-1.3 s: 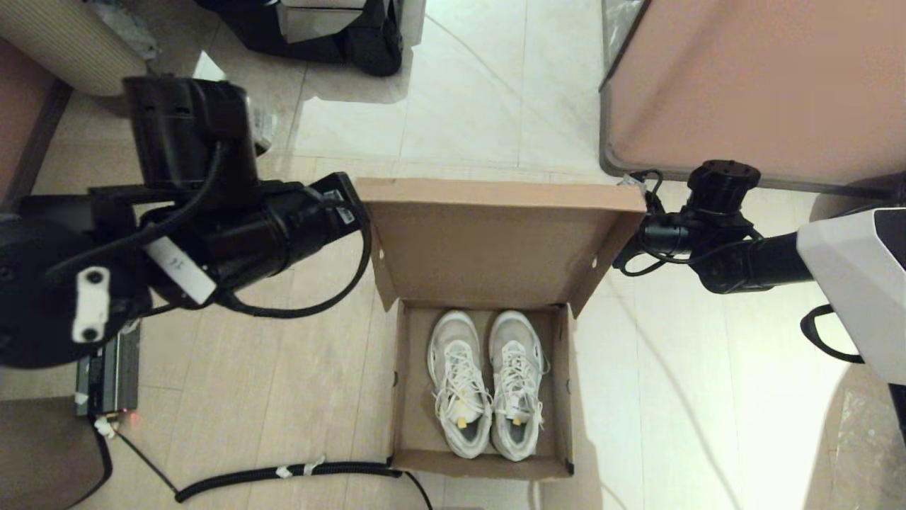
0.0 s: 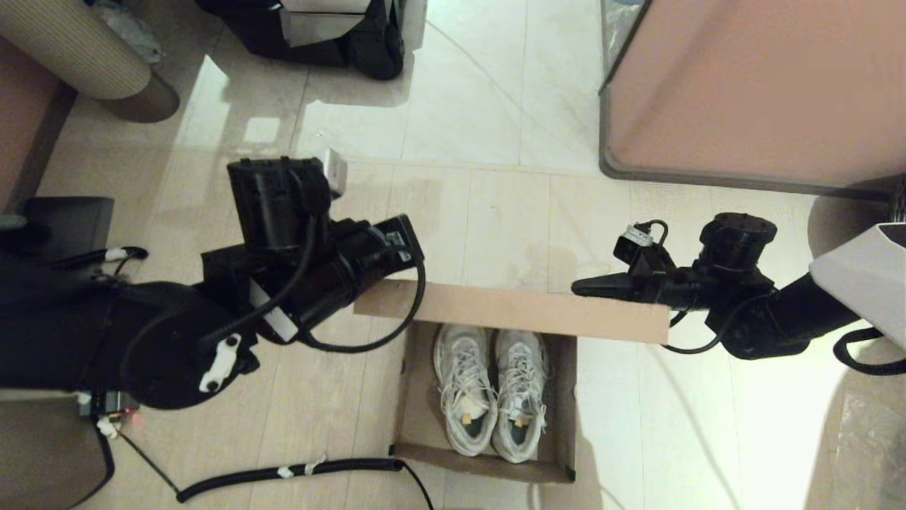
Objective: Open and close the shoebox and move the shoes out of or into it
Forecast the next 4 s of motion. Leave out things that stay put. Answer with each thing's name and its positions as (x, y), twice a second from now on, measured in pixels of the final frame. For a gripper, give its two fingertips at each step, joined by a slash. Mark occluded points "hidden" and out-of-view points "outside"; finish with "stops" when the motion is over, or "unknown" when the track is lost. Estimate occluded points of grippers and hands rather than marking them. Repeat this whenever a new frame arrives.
robot's left gripper: (405, 249)/(407, 249) (387, 382)/(389, 382) (306, 384)/(309, 385) (123, 396)/(126, 395) (74, 487)/(78, 486) outside outside outside outside
robot's right gripper: (574, 283)/(573, 285) (600, 294)/(599, 295) (632, 220)/(632, 221) (679, 254)/(681, 255) (749, 357)/(751, 358) (892, 405)/(895, 405) outside outside outside

